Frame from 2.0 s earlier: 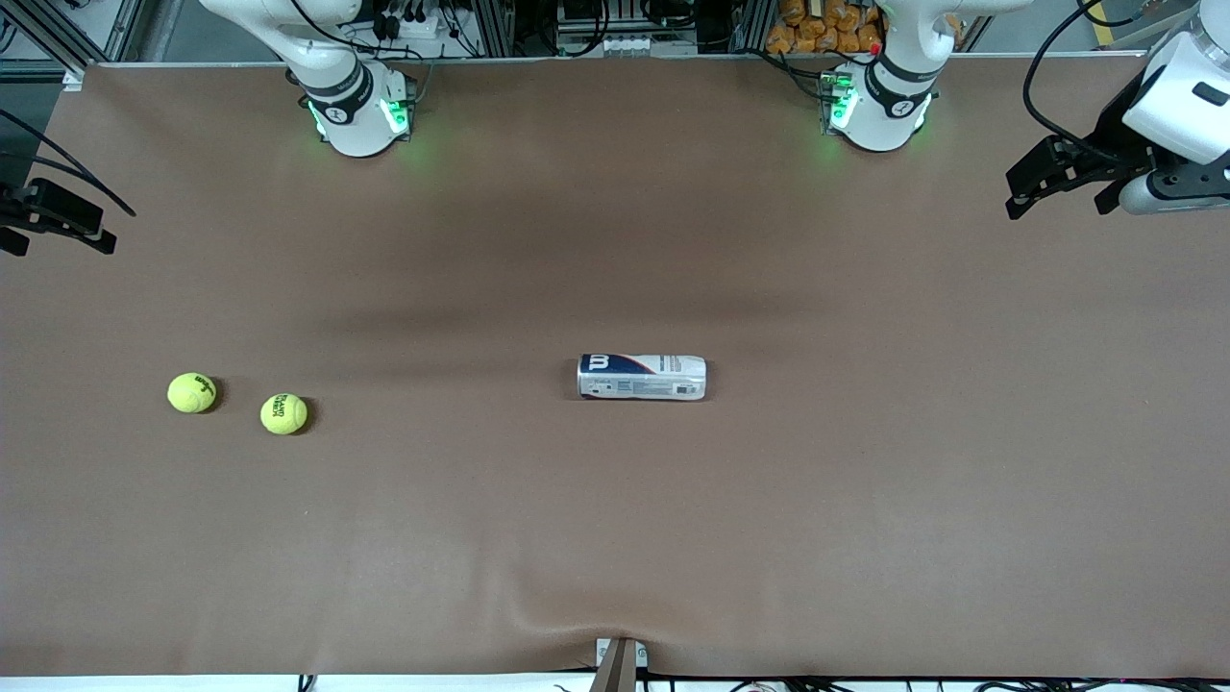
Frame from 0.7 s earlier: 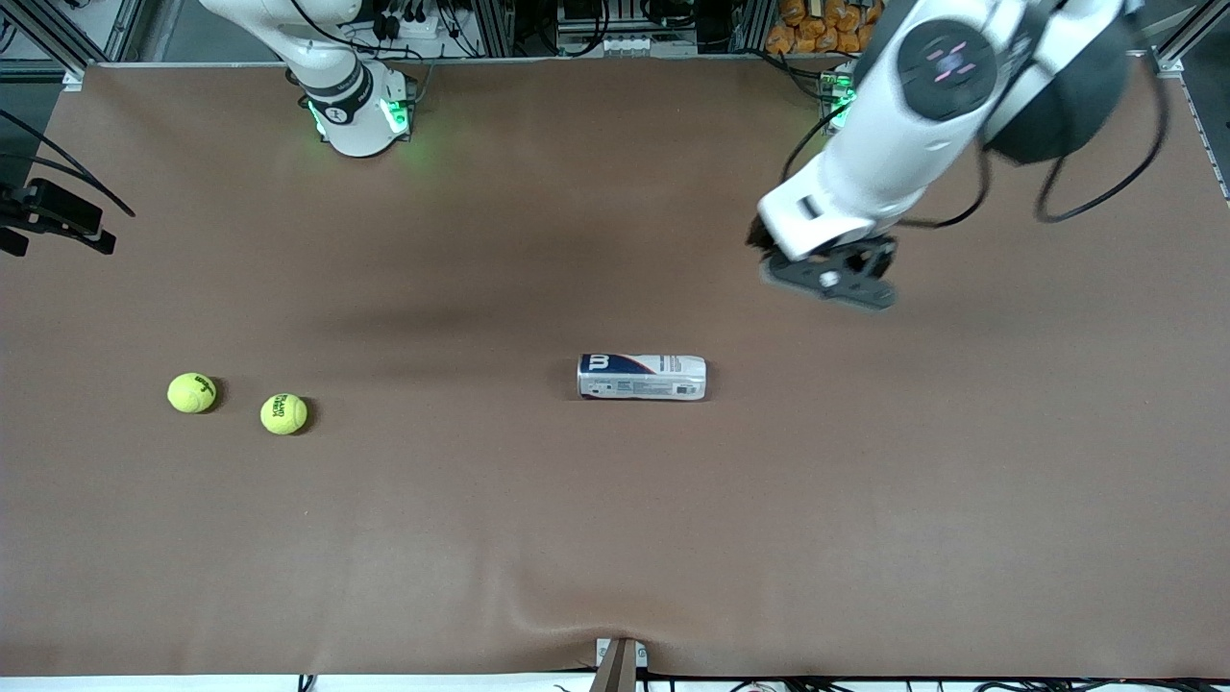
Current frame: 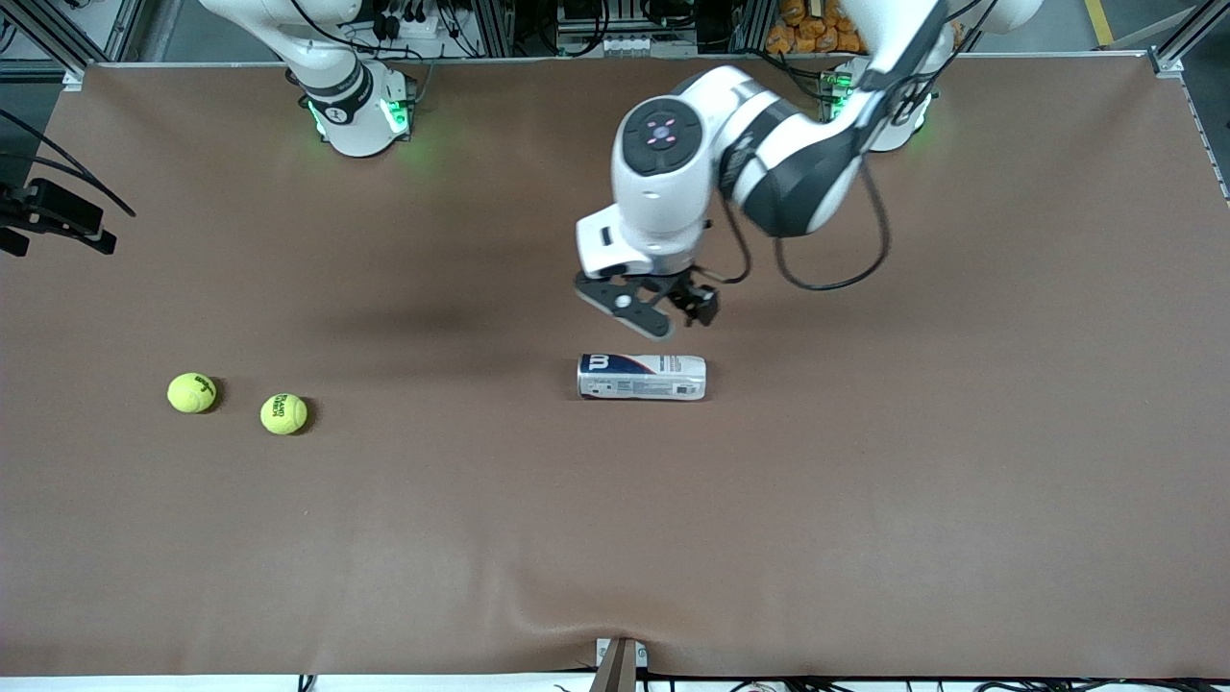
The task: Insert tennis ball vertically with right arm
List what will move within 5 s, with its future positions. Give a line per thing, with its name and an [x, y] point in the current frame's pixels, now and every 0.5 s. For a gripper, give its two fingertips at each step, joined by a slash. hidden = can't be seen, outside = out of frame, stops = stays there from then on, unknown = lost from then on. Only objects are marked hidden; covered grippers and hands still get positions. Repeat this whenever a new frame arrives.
robot's left gripper: [633, 289]/[687, 320] [582, 301]/[624, 334] [592, 308]/[620, 350] [635, 326]/[647, 374] [653, 332]/[656, 380] [666, 341]/[664, 389] [669, 345]/[666, 393] [670, 348]/[666, 395] stops
robot's right gripper: [30, 249]/[111, 246] [30, 249]/[111, 246] [30, 249]/[111, 246] [30, 249]/[111, 246] [30, 249]/[110, 246] [30, 249]/[111, 246] [43, 255]/[123, 252] [51, 262]/[129, 259] [60, 269]/[136, 266] [68, 275]/[142, 273] [104, 293]/[172, 292]

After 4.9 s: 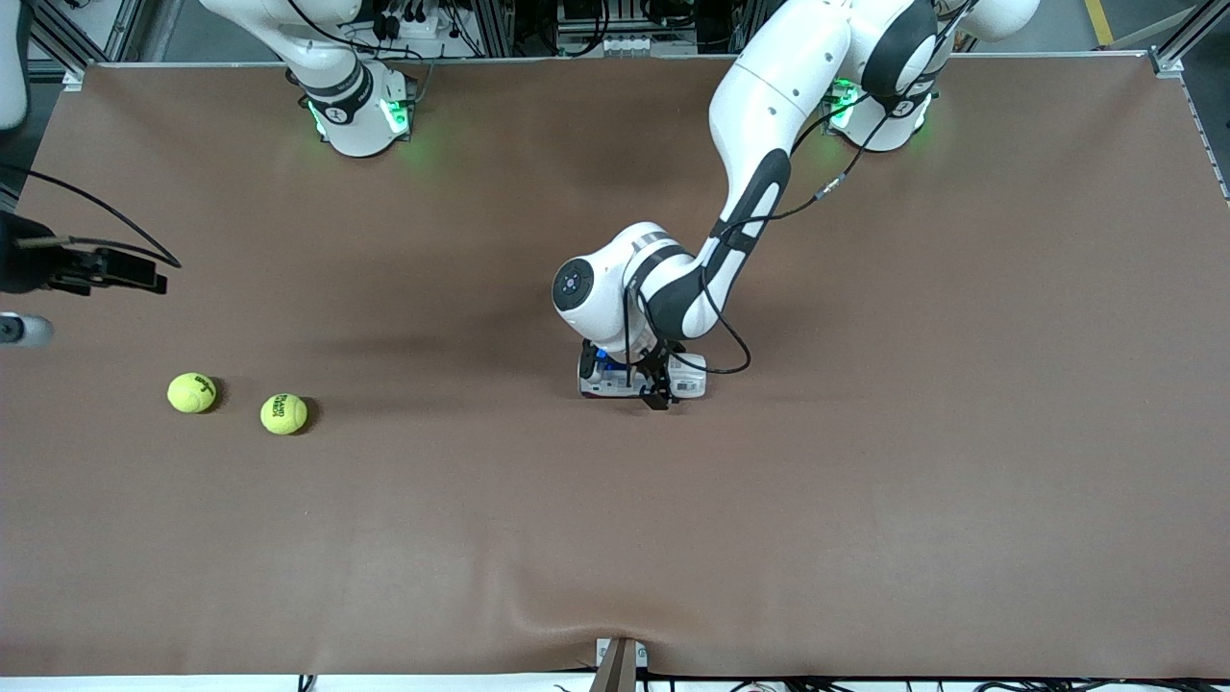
white and blue tennis ball can: [642, 377] [642, 377] [642, 376] [642, 375] [642, 375] [640, 376] [609, 384] [564, 400] [534, 418] [527, 423] [530, 411]
robot's left gripper: [678, 352]/[673, 399] [681, 355]/[676, 400] [682, 359]/[677, 398] [682, 360]/[677, 397] [681, 361]/[677, 396] [677, 361]/[675, 396] [651, 367]/[649, 403] [598, 398]/[599, 434] [564, 423]/[569, 458] [544, 437]/[558, 467] [531, 422]/[553, 449]
robot's right gripper: [94, 288]/[164, 286] [132, 313]/[196, 311] [170, 348]/[229, 346] [199, 377]/[255, 376] [228, 393]/[280, 393] [235, 397]/[286, 397] [243, 401]/[293, 400] [257, 402]/[306, 401] [256, 409]/[305, 408] [266, 413]/[309, 412] [264, 418]/[299, 417]

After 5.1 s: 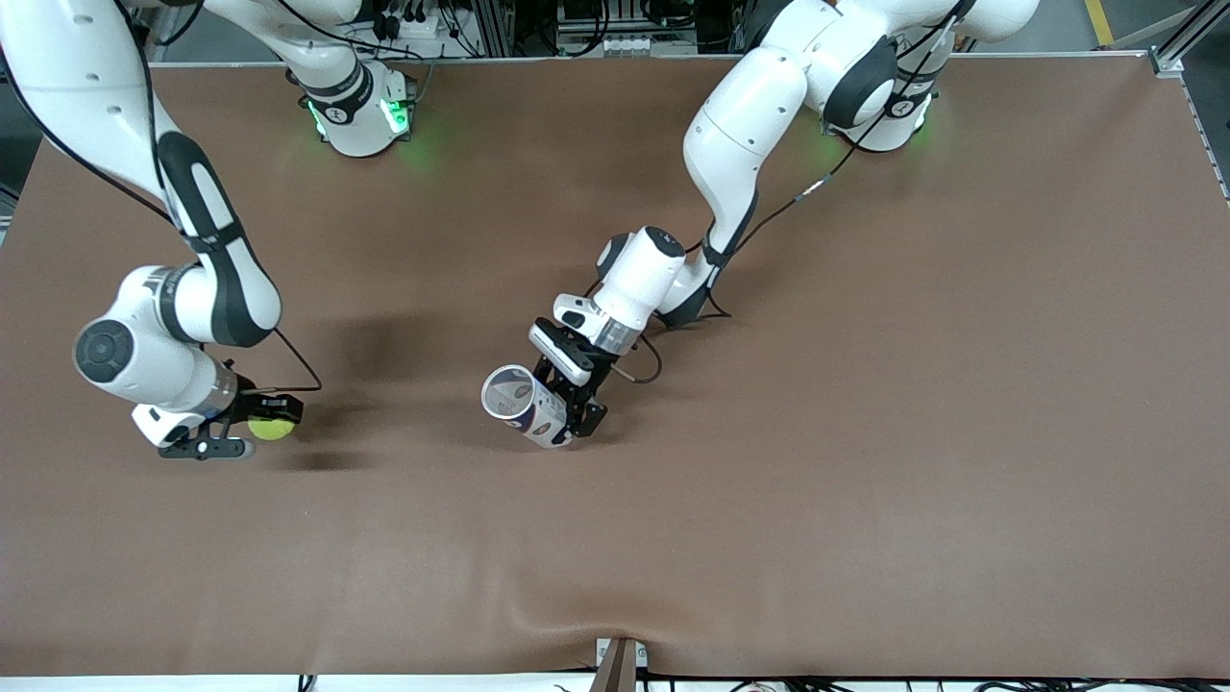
yellow tennis ball: [271, 417] [262, 401] [358, 385] [425, 387] [485, 391] [521, 394] [527, 390] [534, 396] [546, 405] [554, 411] [557, 414]
robot's left gripper: [530, 419]/[553, 446] [536, 416]/[564, 440] [538, 416]/[567, 440] [538, 416]/[567, 441] [538, 416]/[568, 441] [538, 415]/[569, 441] [538, 415]/[569, 441] [538, 415]/[569, 441] [538, 415]/[569, 441] stops
robot's right gripper: [257, 418]/[293, 417] [246, 401]/[287, 403] [347, 379]/[389, 392] [438, 369]/[477, 386] [502, 379]/[539, 399] [508, 384]/[544, 404] [512, 378]/[549, 397] [506, 369]/[554, 400] [491, 363]/[540, 396] [358, 343]/[418, 372] [192, 329]/[257, 353]

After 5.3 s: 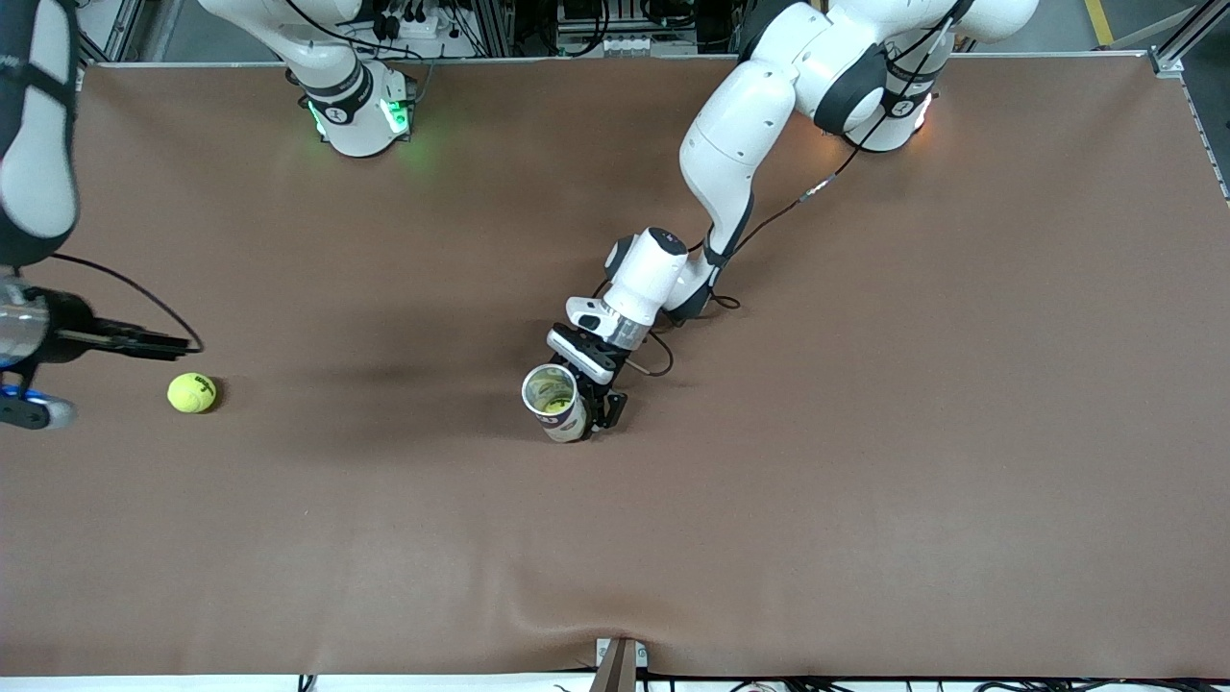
yellow tennis ball: [192, 392] [192, 392] [192, 392] [192, 392] [192, 392] [188, 390] [172, 381] [208, 361] [308, 343] [428, 357] [527, 383]
robot's right gripper: [118, 329]/[184, 346] [99, 363]/[162, 369] [117, 385]/[174, 388] [151, 402]/[205, 402] [158, 403]/[211, 402] [169, 404]/[212, 403] [158, 400]/[196, 398] [181, 369]/[223, 370] [291, 350]/[331, 360] [404, 359]/[440, 380] [503, 387]/[535, 411]

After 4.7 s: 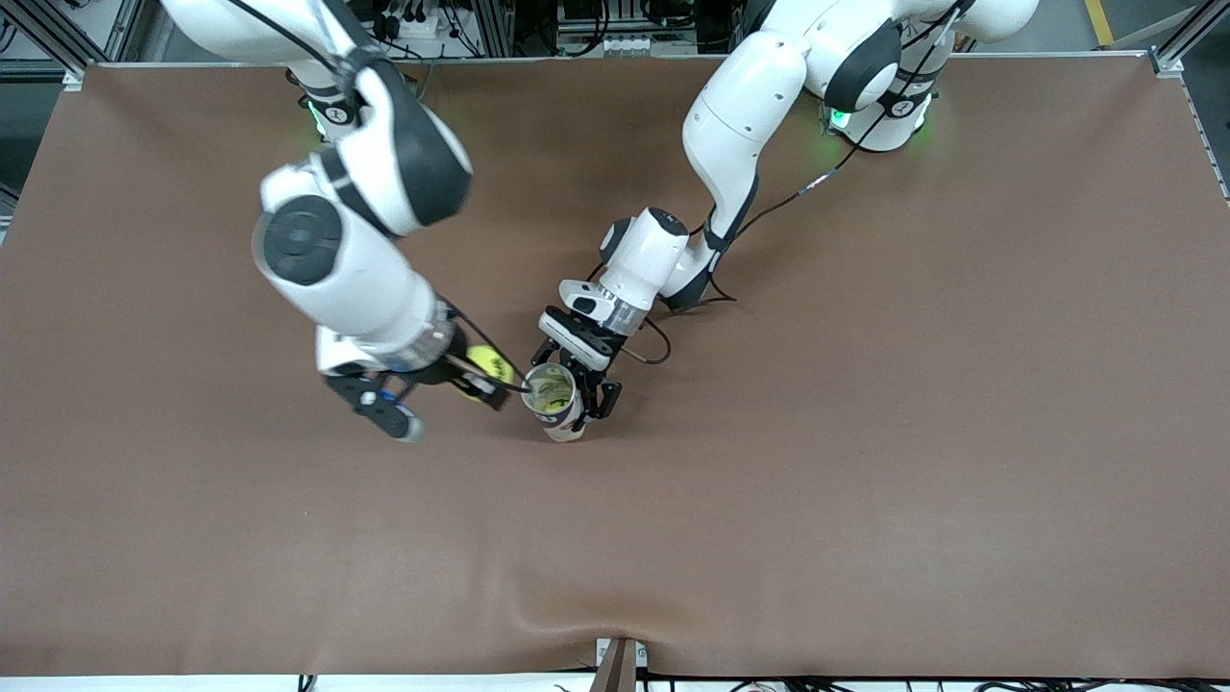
yellow tennis ball: [486, 373] [533, 384] [544, 385] [550, 389] [552, 393] stops
robot's left gripper: [533, 399]/[573, 431] [533, 399]/[573, 431] [533, 399]/[573, 431] [533, 399]/[573, 431] [536, 397]/[575, 429] [549, 382]/[589, 414] [562, 355]/[602, 388] [561, 340]/[603, 375] [566, 333]/[610, 371] [586, 333]/[632, 375] [634, 346]/[683, 389]
robot's right gripper: [462, 377]/[496, 400] [509, 390]/[541, 413] [524, 383]/[556, 406] [516, 375]/[563, 409] [475, 364]/[528, 396] [323, 327]/[387, 353] [141, 349]/[211, 368] [110, 369]/[177, 387] [113, 369]/[181, 386] [80, 336]/[152, 353] [62, 323]/[133, 341]

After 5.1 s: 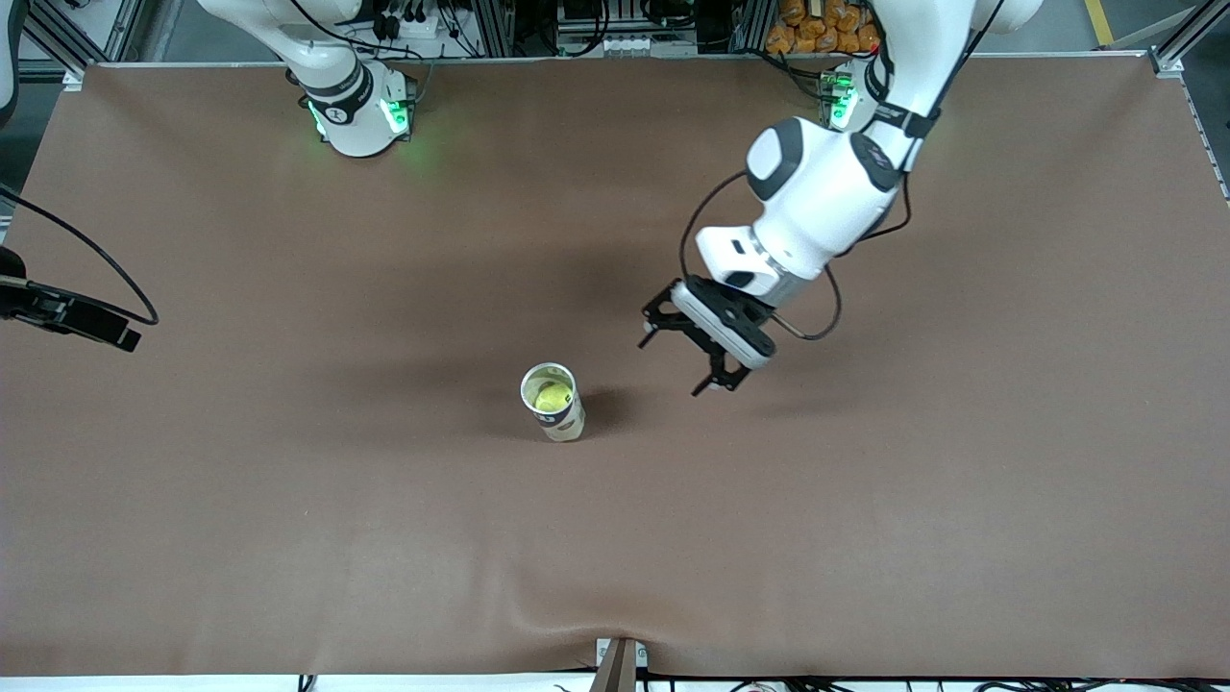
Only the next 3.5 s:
robot's left gripper: [639, 348]/[689, 391] [700, 371]/[750, 411] [758, 371]/[812, 410] [843, 334]/[908, 367] [971, 286]/[1048, 310] [1054, 238]/[1145, 245] [1072, 233]/[1164, 235] [1058, 227]/[1149, 228]
robot's right gripper: [61, 324]/[133, 342] [43, 312]/[116, 331] [62, 261]/[133, 278] [69, 240]/[138, 256] [74, 229]/[145, 240] stops

